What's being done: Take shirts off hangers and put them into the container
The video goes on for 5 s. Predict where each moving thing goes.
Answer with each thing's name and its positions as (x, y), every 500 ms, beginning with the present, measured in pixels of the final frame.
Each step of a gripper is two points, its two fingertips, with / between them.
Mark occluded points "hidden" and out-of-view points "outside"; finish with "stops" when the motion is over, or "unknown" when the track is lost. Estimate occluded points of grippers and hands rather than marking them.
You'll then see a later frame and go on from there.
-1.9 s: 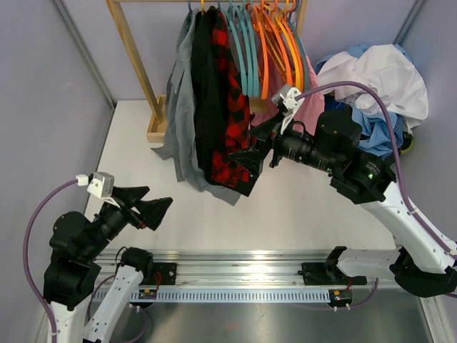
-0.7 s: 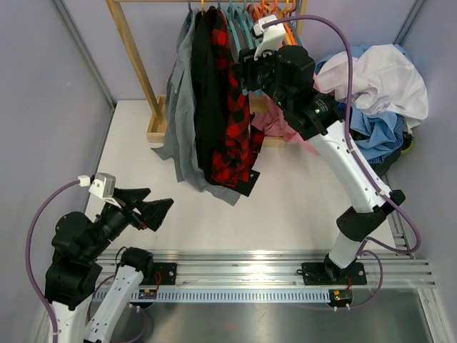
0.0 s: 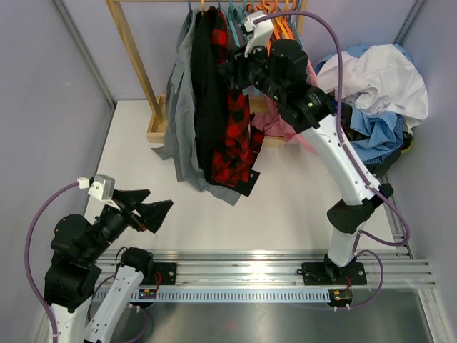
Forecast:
red and black plaid shirt: (234, 120) (234, 120) (234, 120) (234, 120) (234, 120) (234, 120) (233, 120) (230, 120) (229, 109) (233, 122) (241, 165)
blue-gray hanger: (224, 43) (224, 43) (224, 43) (224, 43) (224, 43) (221, 43) (215, 44) (214, 47) (220, 45) (223, 67) (228, 139)
yellow hanger: (205, 41) (205, 41) (205, 41) (205, 41) (205, 41) (205, 43) (198, 44) (195, 47) stops
robot's right gripper: (219, 67)/(231, 60) (215, 73)/(229, 66) (217, 73)/(232, 65) (223, 69)/(239, 60) (226, 73)/(237, 68) (228, 69)/(232, 67) (214, 75)/(217, 73) (218, 76)/(221, 74) (235, 66)/(239, 64) (241, 66)/(245, 64) (284, 156)/(288, 153)

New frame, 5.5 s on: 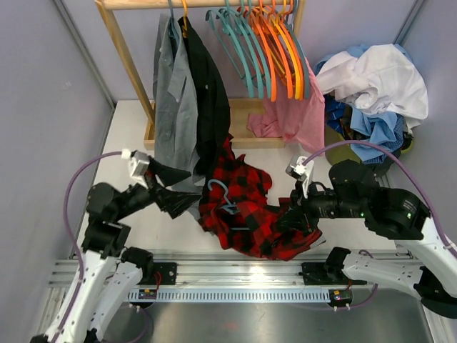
red and black plaid shirt: (250, 211) (241, 229) (240, 230) (237, 229) (232, 228) (222, 227) (229, 220) (230, 219) (215, 228) (207, 223) (207, 226)
blue-gray hanger: (234, 216) (223, 234) (220, 232) (215, 229) (205, 226) (190, 225) (188, 227) (197, 210) (204, 179) (181, 148) (188, 163)
black shirt: (208, 109) (201, 113) (202, 114) (202, 115) (202, 115) (202, 118) stops
robot's left gripper: (191, 173)/(201, 193) (209, 180)/(203, 206) (212, 201)/(209, 213) (209, 204)/(207, 213) (206, 207)/(206, 208) (174, 203)/(174, 205) (174, 216)/(174, 217) (170, 242)/(170, 244) (170, 188)/(171, 189) (143, 161)/(143, 161) (153, 169)/(154, 169)
robot's right gripper: (277, 221)/(278, 217) (269, 231)/(269, 227) (267, 229)/(267, 225) (263, 228)/(263, 224) (261, 237)/(262, 217) (263, 232)/(264, 219) (282, 191)/(282, 191) (299, 167)/(299, 167) (238, 206)/(238, 206) (218, 222)/(222, 218) (219, 223)/(233, 206)

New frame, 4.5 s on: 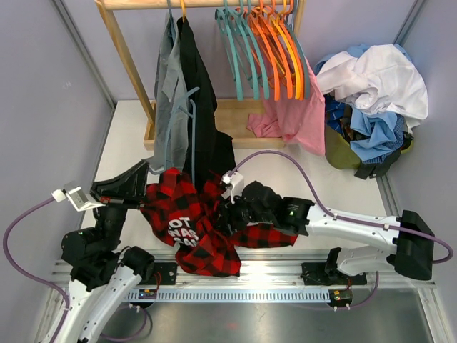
red and black plaid shirt: (207, 223) (207, 226) (213, 231) stops
blue-gray hanger: (179, 146) (188, 164) (203, 178) (209, 182) (210, 178) (195, 163) (175, 175) (211, 229) (214, 235) (216, 231) (216, 228)
robot's left gripper: (145, 161)/(145, 161) (156, 171)/(156, 171) (172, 178)/(173, 179) (176, 181)/(176, 181) (183, 176)/(183, 176) (156, 157)/(156, 157) (143, 180)/(144, 181) (189, 217)/(189, 219) (198, 214)/(198, 216) (203, 209)/(203, 211) (203, 207)/(203, 209)
robot's right gripper: (214, 226)/(224, 217) (220, 221)/(233, 204) (211, 223)/(221, 207) (204, 212)/(205, 211) (192, 232)/(192, 232) (186, 276)/(187, 265) (241, 238)/(250, 208) (269, 213)/(287, 187) (270, 218)/(288, 191) (264, 231)/(276, 200) (247, 236)/(248, 233)

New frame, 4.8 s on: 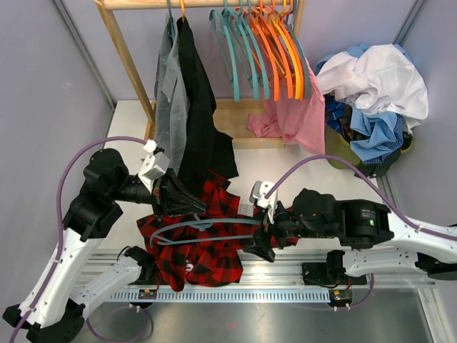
blue-gray hanger: (217, 229) (214, 224) (253, 164) (249, 106) (233, 69) (227, 59) (221, 50) (220, 44) (225, 47) stops
robot's left gripper: (205, 207)/(205, 209) (194, 180)/(199, 208) (120, 163)/(149, 175) (125, 173)/(153, 181) (123, 177)/(150, 185) (123, 180)/(149, 188) (124, 181)/(150, 190) (124, 181)/(150, 191) (126, 182)/(152, 191) (129, 184)/(154, 193) (129, 186)/(153, 196)
robot's right gripper: (244, 247)/(251, 220) (248, 237)/(249, 234) (283, 207)/(284, 204) (275, 149)/(278, 147) (250, 120)/(254, 118) (243, 99)/(246, 99) (227, 75)/(231, 74) (231, 69)/(233, 69) (195, 181)/(217, 163) (182, 270)/(201, 250) (194, 258)/(203, 255)

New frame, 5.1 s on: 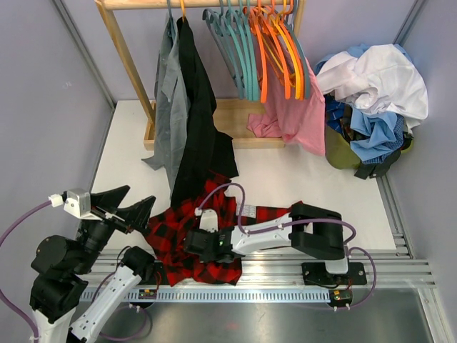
red and black plaid shirt: (212, 233) (271, 213) (324, 183) (393, 130) (396, 77) (396, 61) (396, 64) (390, 71) (384, 79) (381, 83) (381, 83)
black shirt: (204, 121) (212, 121) (222, 139) stops
robot's left gripper: (129, 186)/(153, 196) (132, 187)/(156, 197) (145, 182)/(167, 194) (155, 179)/(175, 194) (152, 179)/(171, 195) (153, 177)/(173, 192) (163, 175)/(183, 186) (165, 180)/(183, 192) (154, 183)/(174, 196) (143, 185)/(164, 200) (139, 188)/(160, 203)
robot's right gripper: (205, 252)/(205, 252) (270, 212)/(271, 213) (335, 176)/(335, 176) (393, 101)/(394, 102) (415, 16)/(417, 17) outside (386, 40)/(387, 41) (351, 91)/(355, 93) (368, 56)/(394, 71) (286, 81)/(315, 69) (209, 98)/(233, 77)

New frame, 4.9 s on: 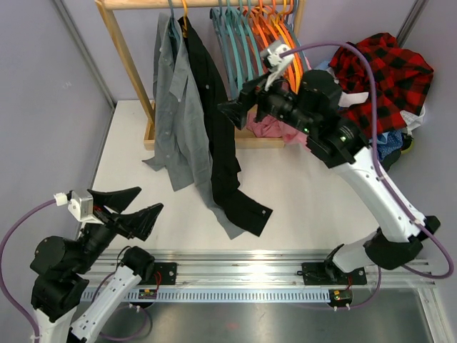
black shirt: (224, 141) (224, 141) (224, 141) (222, 141) (222, 138) (225, 125) (227, 145) (228, 195) (230, 244) (229, 245) (219, 240)
yellow hanger: (192, 47) (192, 47) (192, 47) (191, 46) (189, 42) (201, 40) (209, 81) (210, 157) (211, 234) (209, 236) (192, 230)
robot's left gripper: (140, 188)/(161, 203) (135, 191)/(157, 207) (128, 197)/(150, 213) (126, 200)/(148, 216) (124, 201)/(146, 217) (124, 201)/(145, 216) (124, 197)/(146, 211) (163, 188)/(179, 213) (192, 199)/(193, 234) (197, 207)/(192, 234) (195, 219)/(195, 221)
robot's right gripper: (220, 105)/(243, 85) (200, 79)/(226, 62) (206, 76)/(219, 69) (206, 82)/(210, 80) (204, 76)/(208, 74) (212, 55)/(217, 54) (256, 133)/(260, 130) (255, 225)/(257, 220) (262, 243)/(261, 238) (259, 241)/(259, 236) (257, 242)/(257, 231)

